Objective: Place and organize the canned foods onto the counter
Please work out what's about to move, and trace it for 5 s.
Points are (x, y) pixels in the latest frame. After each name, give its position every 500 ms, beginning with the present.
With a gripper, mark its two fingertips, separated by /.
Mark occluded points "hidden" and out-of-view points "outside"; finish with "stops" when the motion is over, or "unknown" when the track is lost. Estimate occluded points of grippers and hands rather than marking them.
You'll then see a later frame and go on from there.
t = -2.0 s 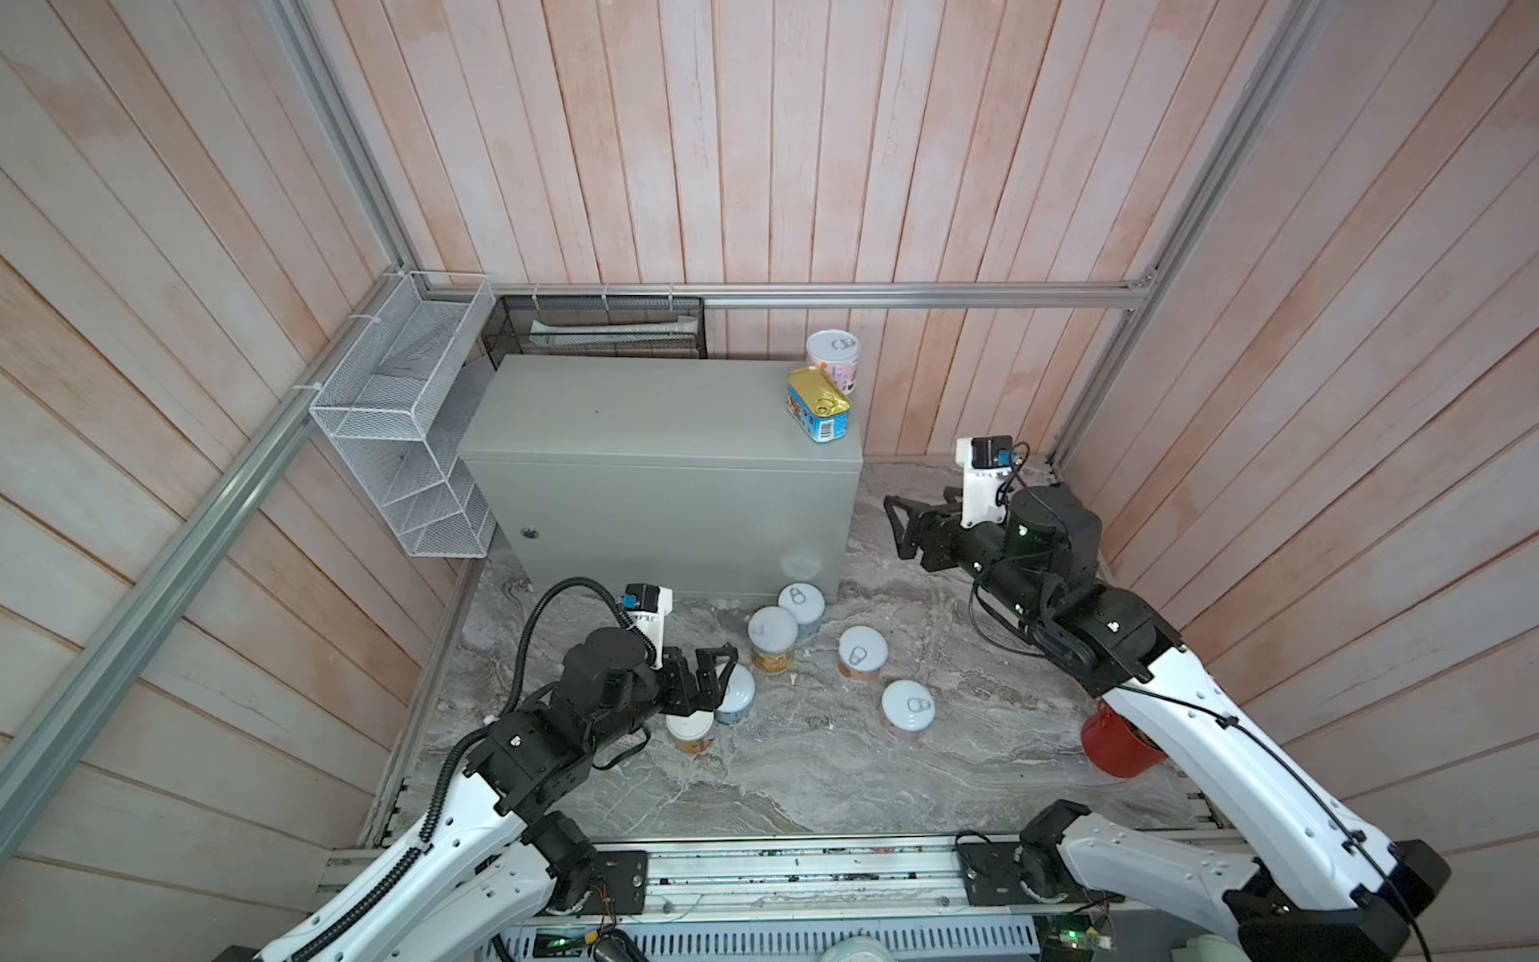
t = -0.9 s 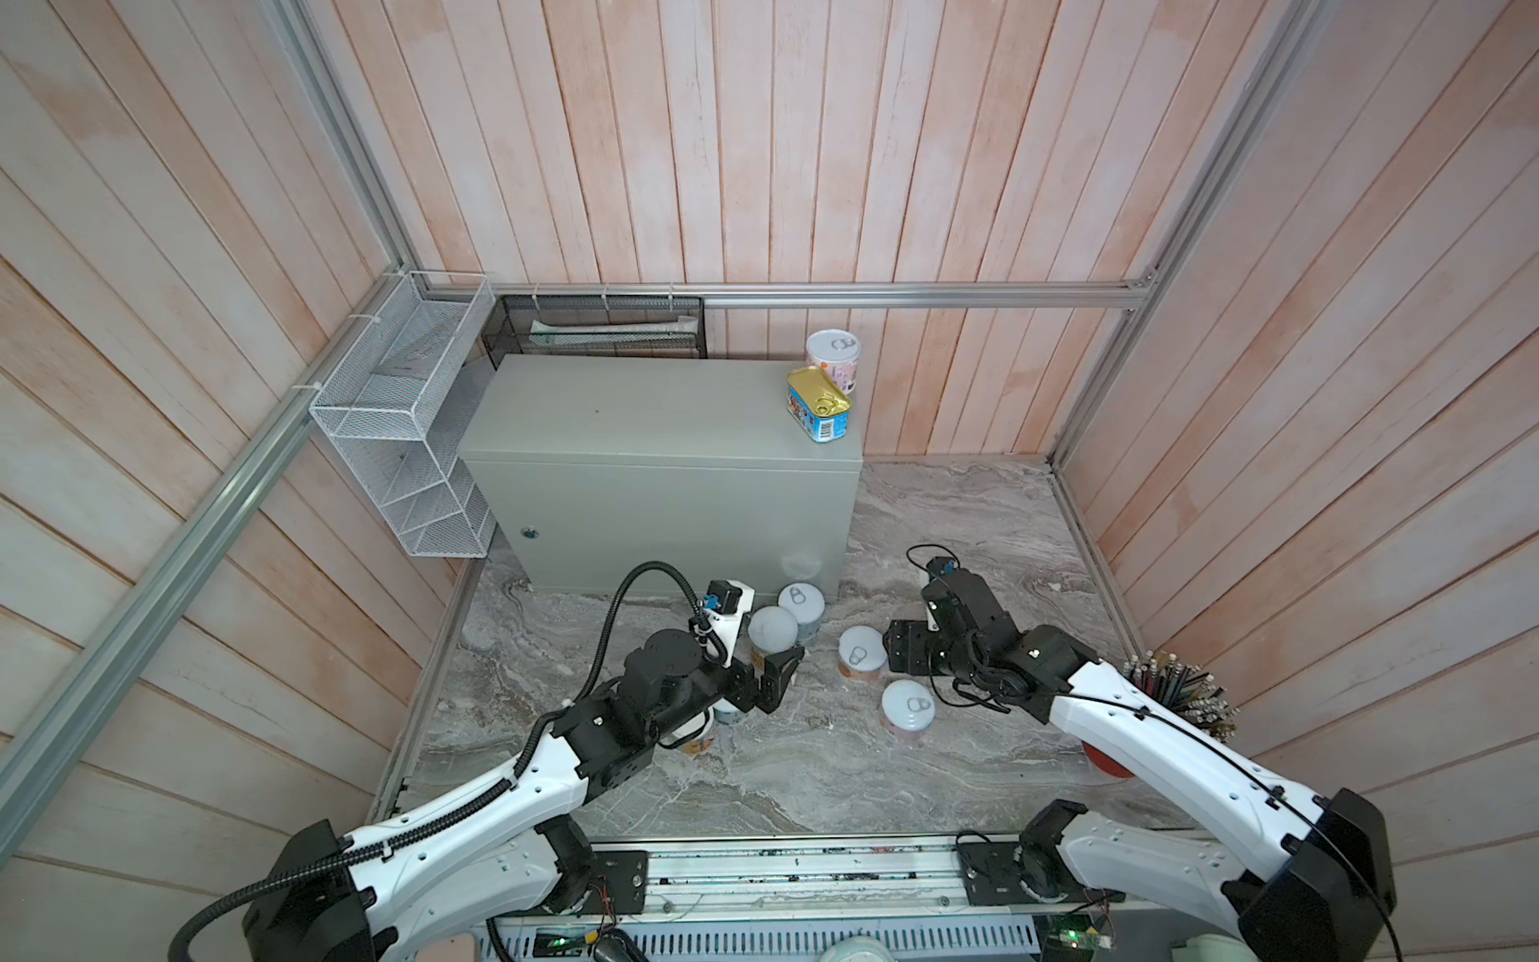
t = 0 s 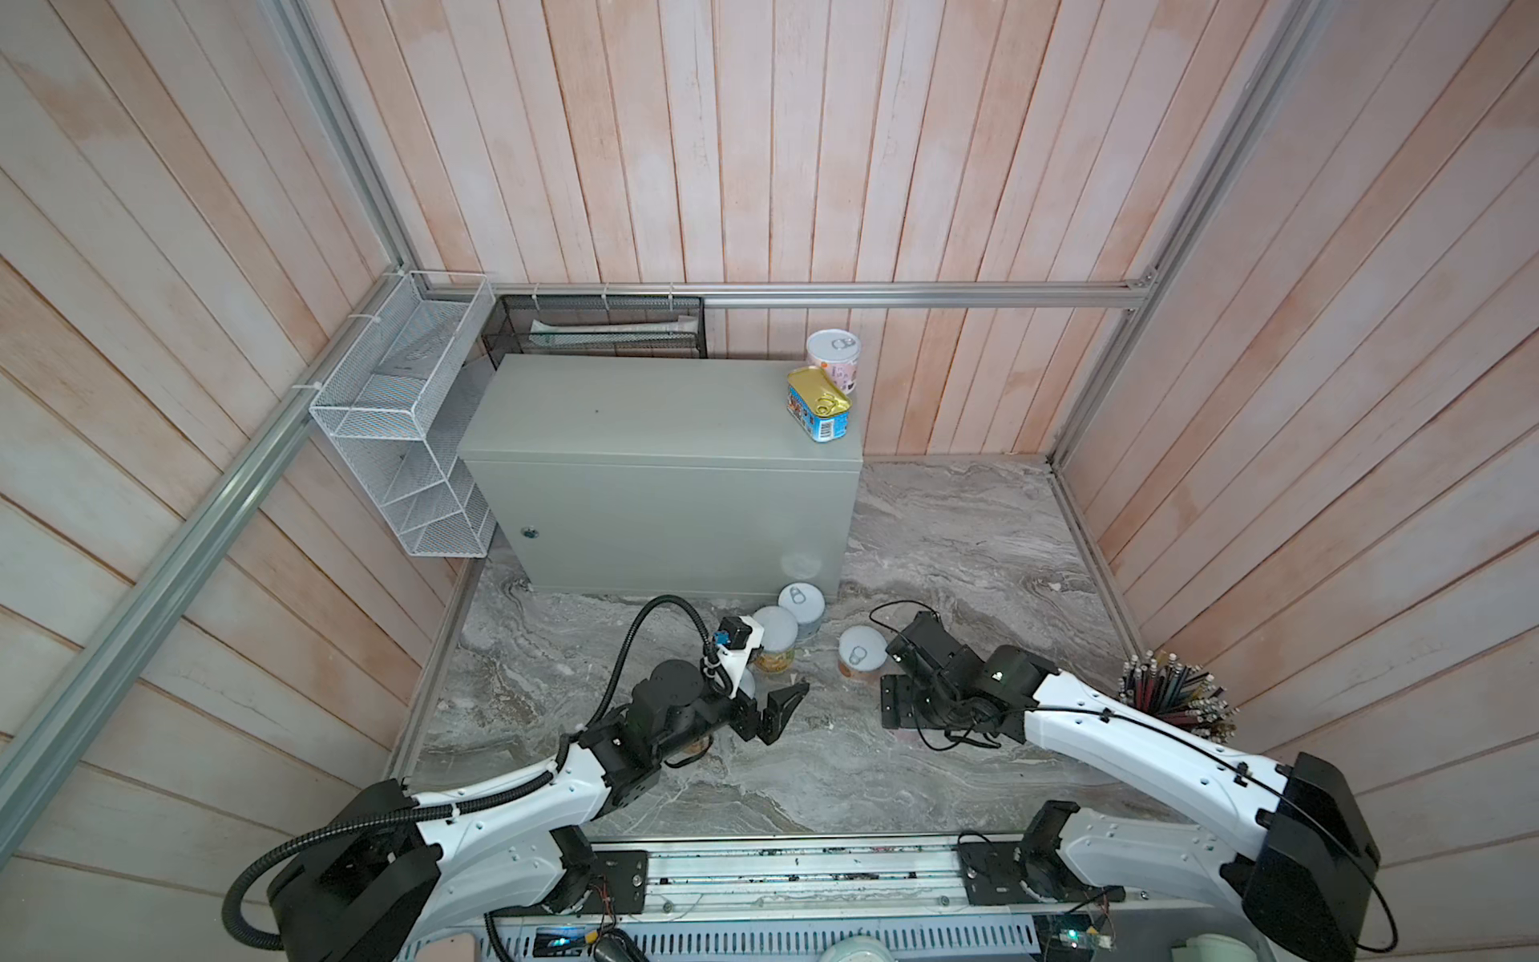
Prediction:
pink can with silver lid: hidden hidden hidden hidden (897, 705) (885, 700) (858, 688) (842, 685) stops
robot's left gripper: (762, 649)/(807, 688) (764, 651)/(809, 689) (765, 650)/(810, 688) (767, 651)/(811, 690) (769, 653)/(813, 693) (772, 653)/(816, 694) (780, 654)/(821, 699) (802, 671)/(839, 725) (816, 668)/(851, 723) (826, 666)/(859, 722) (832, 673)/(859, 719)
robot's right gripper: (883, 701)/(937, 702) (872, 698)/(929, 700) (877, 706)/(929, 706) (883, 698)/(928, 699) (884, 694)/(929, 697) (871, 687)/(914, 687) (846, 676)/(887, 672) (833, 675)/(871, 668) (829, 681)/(863, 672) stops

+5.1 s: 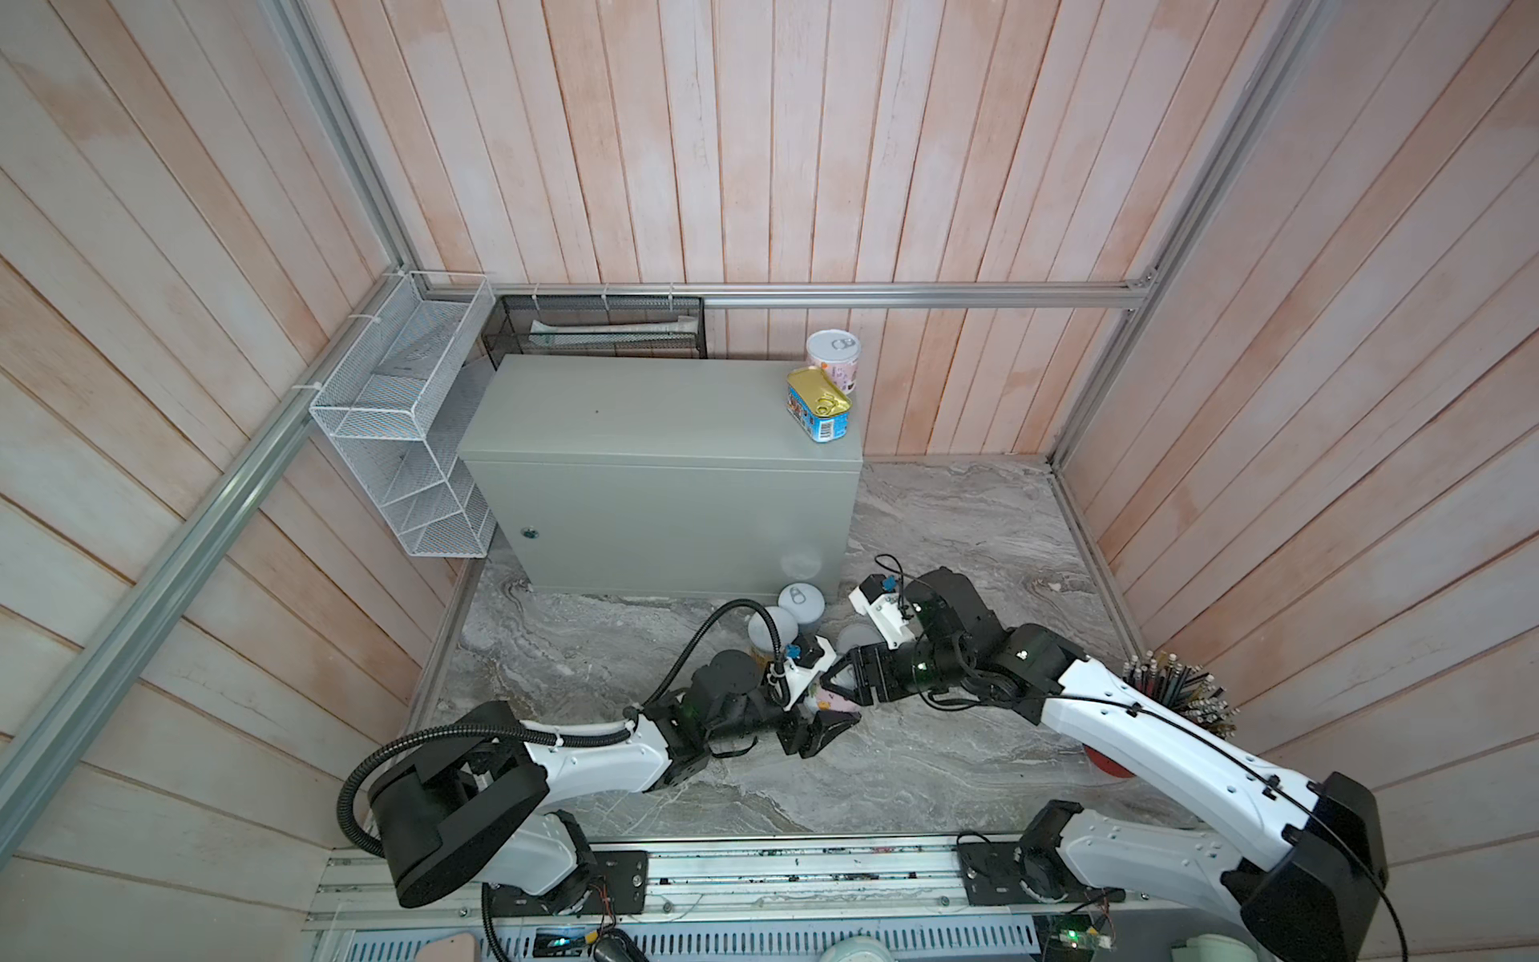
pink can with silver lid: (834, 690) (834, 690) (834, 688) (851, 635) (873, 570) (877, 502) (816, 430) (776, 383) (763, 367) stops
robot's left gripper: (834, 676)/(858, 718) (832, 676)/(857, 717) (828, 675)/(854, 714) (821, 656)/(852, 693) (846, 566)/(885, 603) (861, 496)/(905, 533) (791, 421)/(840, 441) (749, 389)/(797, 400) (740, 361)/(787, 368) stops
robot's right gripper: (822, 679)/(853, 671) (820, 679)/(853, 671) (829, 671)/(866, 660) (868, 665)/(899, 657) (892, 673)/(918, 662) stops

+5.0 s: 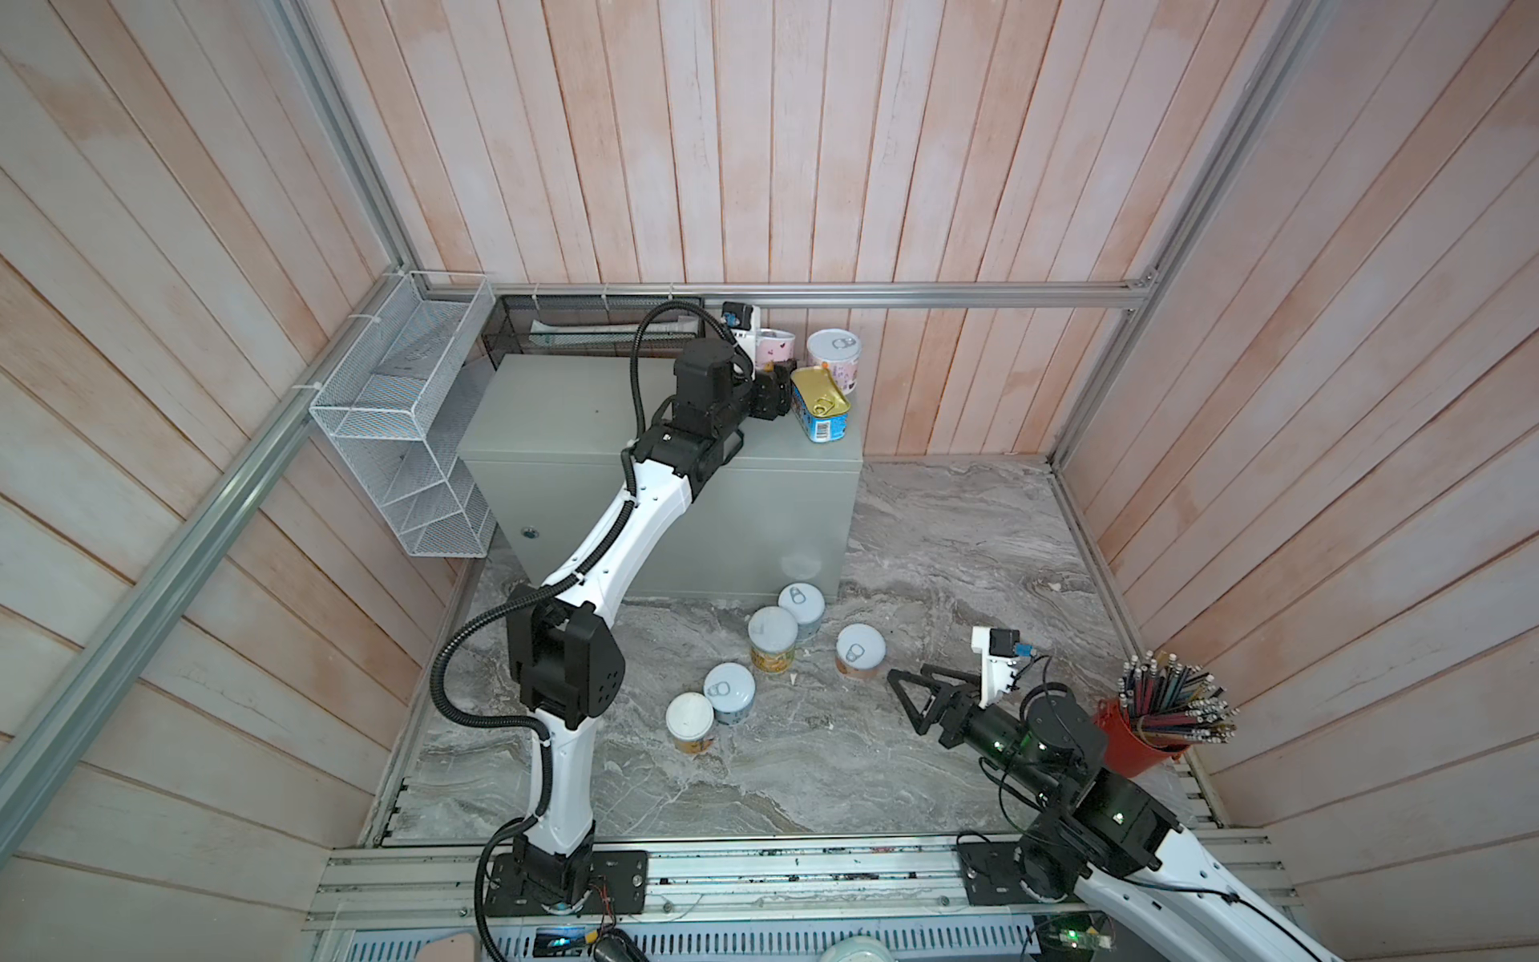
pink can with silver lid: (772, 361) (765, 368) (761, 368) (755, 371) (743, 373) (731, 373) stops
robot's left gripper: (747, 357)/(793, 363) (739, 354)/(798, 361) (734, 356)/(794, 360) (726, 362)/(787, 362) (712, 367)/(770, 361) (708, 366)/(766, 359) (702, 358)/(764, 359) (693, 340)/(758, 343) (670, 344)/(738, 347) (638, 343)/(691, 343) (662, 360)/(699, 361)

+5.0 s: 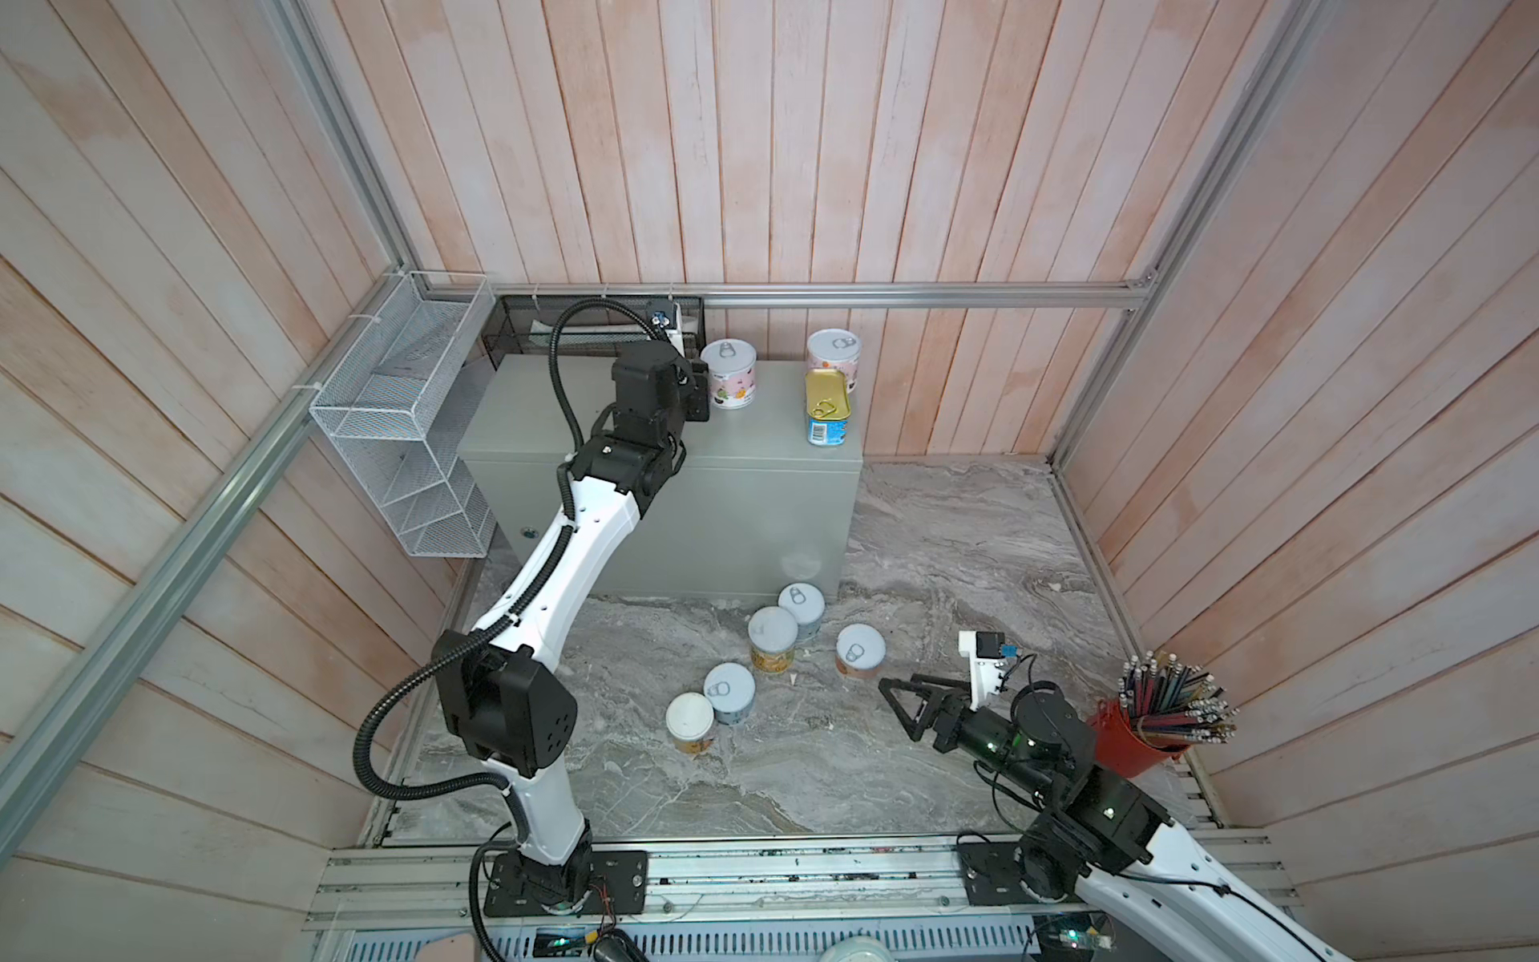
pink can with silver lid: (729, 373) (750, 370) stops
robot's left gripper: (662, 360)/(699, 361) (687, 365)/(722, 367) (678, 369)/(734, 372) (630, 370)/(701, 367) (663, 464)/(735, 471) (674, 548)/(746, 560) (709, 595)/(774, 614) (736, 616)/(795, 641) (732, 632)/(787, 666) stops
robot's right gripper: (883, 683)/(911, 678) (882, 684)/(911, 679) (880, 684)/(914, 682) (873, 672)/(915, 665) (874, 641)/(924, 629) (865, 655)/(915, 642) (863, 652)/(912, 649) (850, 643)/(898, 644) (832, 638)/(882, 637) stops

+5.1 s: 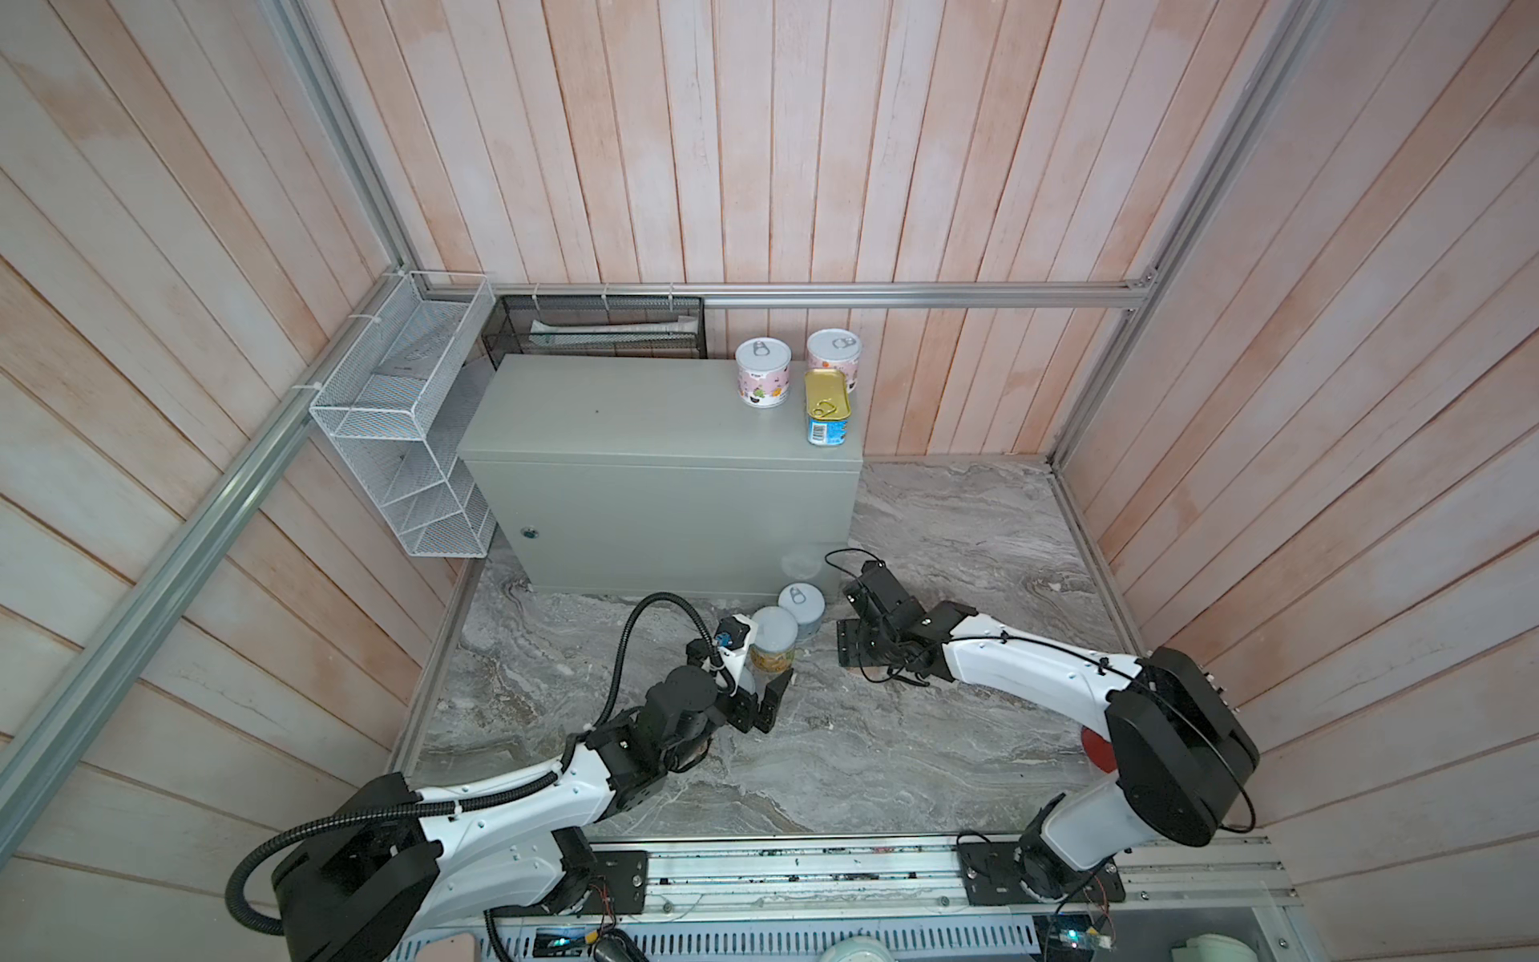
orange and white can: hidden hidden hidden (869, 670) (860, 668) (844, 678) stops
robot's left gripper: (736, 639)/(790, 672) (741, 641)/(795, 675) (743, 641)/(796, 675) (759, 646)/(808, 685) (781, 650)/(824, 697) (791, 656)/(829, 709) (798, 663)/(835, 715) (809, 664)/(845, 717) (821, 656)/(856, 708) (827, 652)/(863, 703) (838, 655)/(865, 696)
robot's right gripper: (842, 638)/(883, 636) (855, 650)/(896, 649) (861, 659)/(902, 658) (859, 650)/(899, 652) (852, 649)/(890, 650) (837, 660)/(872, 657) (831, 658)/(864, 654) stops

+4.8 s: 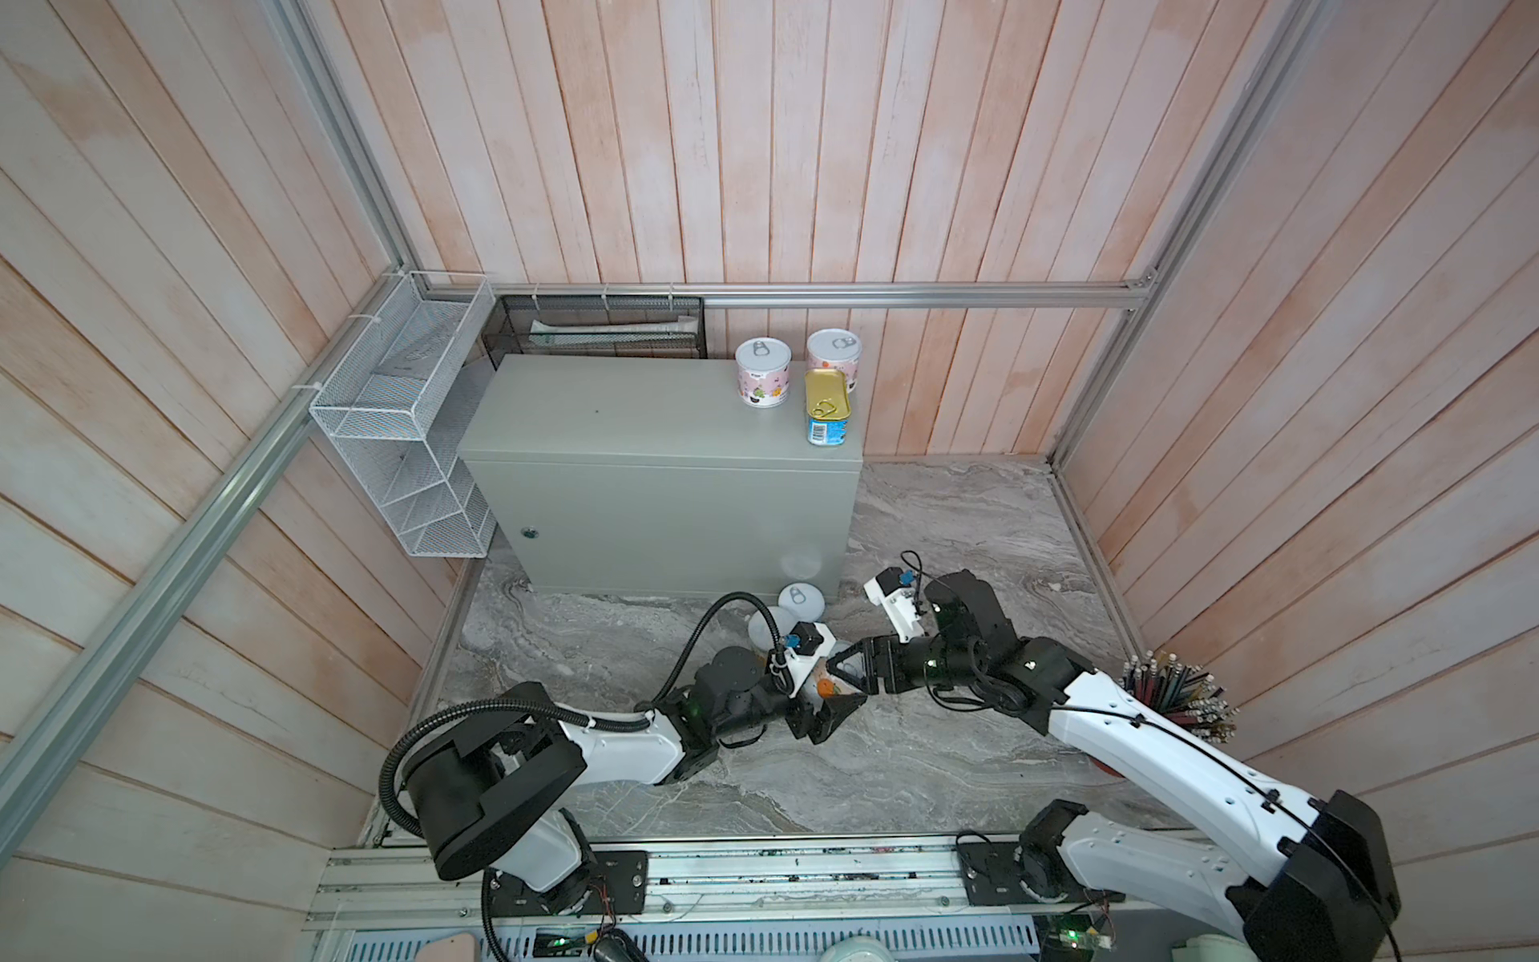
orange and white can: (834, 681) (837, 681) (835, 684) (834, 685) (832, 683) (828, 658) (818, 613) (832, 568) (836, 522) (798, 474) (760, 426)
robot's left gripper: (834, 651)/(865, 698) (838, 656)/(864, 696) (837, 660)/(863, 699) (830, 667)/(855, 706) (825, 669)/(851, 707) (819, 639)/(852, 673) (808, 598)/(846, 628) (818, 548)/(861, 579) (829, 508)/(877, 540) (796, 459)/(848, 483) (734, 403)/(785, 416)
robot's right gripper: (829, 664)/(857, 658) (829, 662)/(857, 657) (832, 662)/(863, 656) (843, 651)/(875, 644) (870, 673)/(903, 671) (880, 673)/(910, 672) (874, 668)/(903, 667) (873, 677)/(901, 673) stops

